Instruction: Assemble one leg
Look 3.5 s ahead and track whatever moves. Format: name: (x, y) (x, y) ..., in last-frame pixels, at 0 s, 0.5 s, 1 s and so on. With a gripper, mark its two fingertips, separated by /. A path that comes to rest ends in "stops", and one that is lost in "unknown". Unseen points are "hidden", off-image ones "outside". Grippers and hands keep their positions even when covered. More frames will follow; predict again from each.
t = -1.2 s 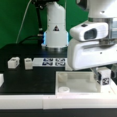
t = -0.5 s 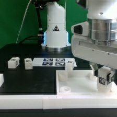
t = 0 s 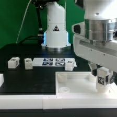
white table leg with marker tags: (103, 81) (104, 81) (105, 80) (104, 80) (103, 81) (101, 80) (97, 80) (97, 80)
white square tabletop with corner sockets: (84, 85) (84, 85) (84, 85) (83, 85) (83, 84) (80, 82) (77, 81) (78, 83)
gripper: (98, 76)/(107, 80) (96, 75)/outside (96, 79)/outside (94, 79)/(111, 74) (98, 78)/(107, 76) (97, 77)/(108, 79) (91, 73)/(100, 78) (86, 71)/(103, 81)

